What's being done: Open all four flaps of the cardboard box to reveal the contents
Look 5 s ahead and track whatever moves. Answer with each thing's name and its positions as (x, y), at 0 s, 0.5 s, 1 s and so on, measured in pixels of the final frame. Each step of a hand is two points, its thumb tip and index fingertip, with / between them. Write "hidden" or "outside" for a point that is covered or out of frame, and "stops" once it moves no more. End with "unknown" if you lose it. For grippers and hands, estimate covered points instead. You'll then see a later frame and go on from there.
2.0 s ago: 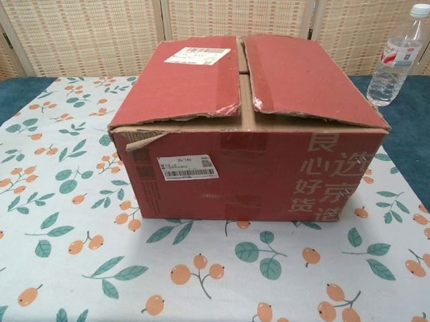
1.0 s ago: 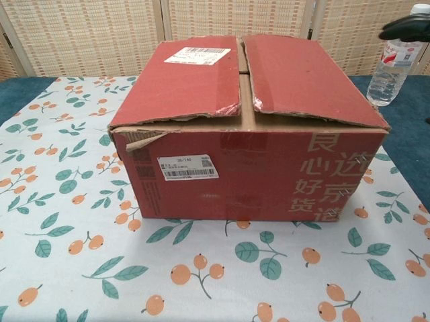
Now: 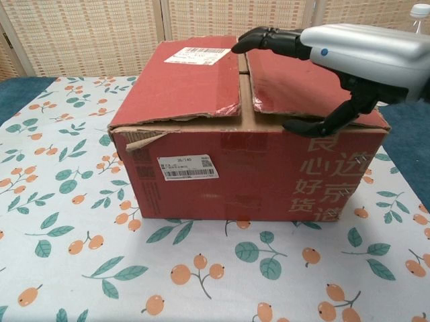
left robot hand: outside outside outside outside outside (12, 127)/(52, 44) (54, 108)/(86, 25) (111, 115)/(138, 35) (160, 117)/(182, 38) (195, 124)/(212, 51) (217, 127)/(232, 56)
right robot hand: (284, 125)/(233, 50) (262, 112)/(213, 40) (330, 42)/(287, 7) outside outside outside outside outside outside outside outside

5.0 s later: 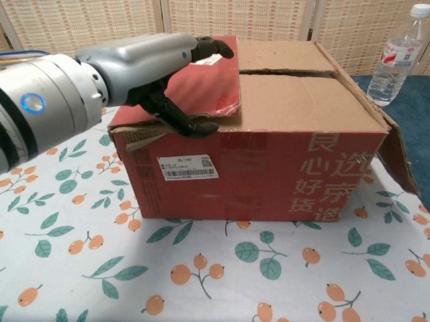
left robot hand: (217, 127)/(232, 56) (212, 116)/(227, 41) (180, 81)/(196, 5) (103, 42)/(120, 0) (36, 55)/(46, 0) outside outside outside outside outside outside
right robot hand: outside outside outside outside outside (396, 63)/(360, 2) (322, 66)/(290, 17) (300, 76)/(271, 36) (293, 62)/(267, 16) (292, 23)/(267, 0) outside

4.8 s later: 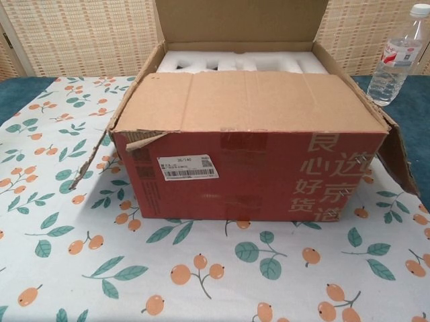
right robot hand: outside outside outside (311, 6)/(297, 0) (337, 22)/(309, 4) (339, 35)/(302, 19) (330, 47)/(288, 32) (338, 0)/(296, 0) (351, 15)/(325, 0) (368, 23)/(357, 0) (415, 21)/(415, 0)

